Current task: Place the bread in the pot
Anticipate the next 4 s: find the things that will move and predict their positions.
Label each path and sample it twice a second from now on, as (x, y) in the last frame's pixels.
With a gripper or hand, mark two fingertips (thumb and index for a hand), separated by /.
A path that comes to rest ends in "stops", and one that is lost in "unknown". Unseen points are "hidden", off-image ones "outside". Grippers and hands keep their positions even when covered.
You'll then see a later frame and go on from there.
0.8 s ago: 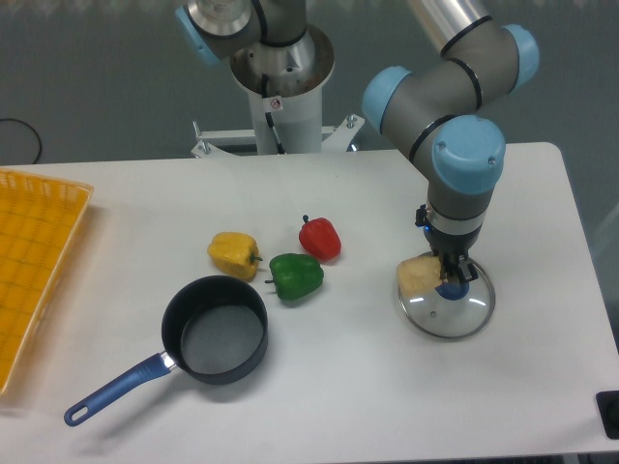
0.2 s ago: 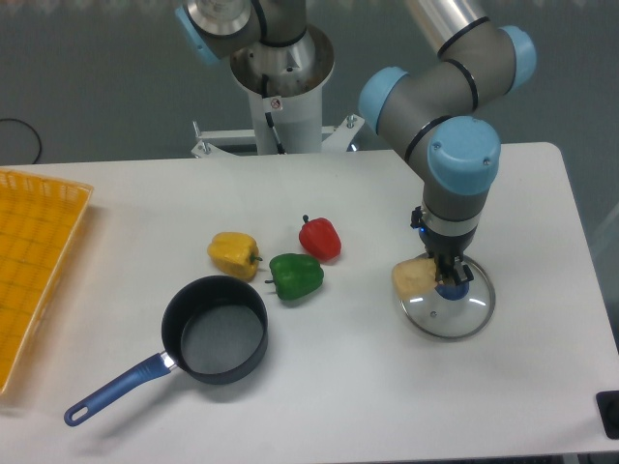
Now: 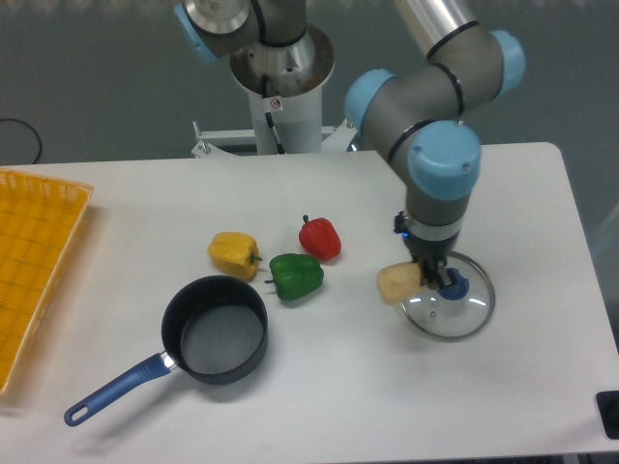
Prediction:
bread piece: (399, 282) (336, 297) (267, 310) (214, 322) (204, 329) (222, 329) (222, 329) (233, 333) (247, 339)
dark pot with blue handle: (197, 339) (197, 339) (197, 339) (197, 339) (197, 339) (197, 339) (197, 339) (209, 344) (223, 351)
human hand: outside outside outside outside outside outside (70, 430)/(68, 413) (102, 400)/(110, 386) (121, 413)/(130, 403)
gripper: (434, 281)/(424, 263) (365, 296)/(354, 278) (287, 302)/(276, 285) (236, 321)/(224, 304) (225, 335)/(206, 305) (234, 339)/(208, 297) (282, 333)/(255, 291) (353, 323)/(324, 280) (398, 319)/(375, 273)

